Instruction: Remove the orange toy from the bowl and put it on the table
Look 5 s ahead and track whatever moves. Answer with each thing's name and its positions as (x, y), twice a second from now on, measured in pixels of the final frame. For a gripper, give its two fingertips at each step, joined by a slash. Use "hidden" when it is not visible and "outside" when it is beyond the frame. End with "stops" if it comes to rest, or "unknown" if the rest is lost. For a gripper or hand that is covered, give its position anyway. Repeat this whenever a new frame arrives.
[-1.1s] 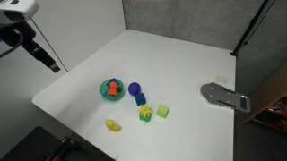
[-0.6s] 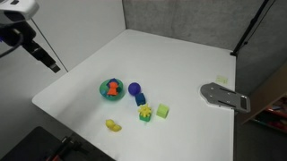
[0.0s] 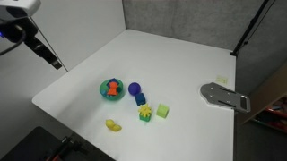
gripper: (59, 69)/(48, 59) (75, 61)/(64, 52) (93, 67)/(83, 59) (103, 75)/(94, 67) (108, 78)/(98, 72) (114, 77)/(103, 73) (119, 80)/(107, 76) (120, 85)/(108, 80) (121, 91)/(108, 86) (118, 91)/(110, 88) (115, 85)/(111, 84)

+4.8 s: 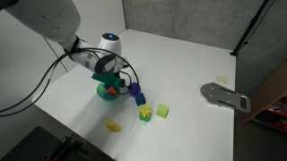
orange toy: (113, 88) (116, 78) (127, 72) (136, 79) (144, 87) (150, 91) stops
gripper: (116, 89)/(111, 87) (115, 78)/(113, 77) (127, 72)/(127, 72) (145, 76)/(142, 74) (150, 79)/(142, 71) (144, 77)/(134, 68) (134, 70)/(122, 63) (123, 62)/(109, 55) (110, 51)/(94, 44) (93, 46)/(74, 38) (81, 53)/(60, 45)

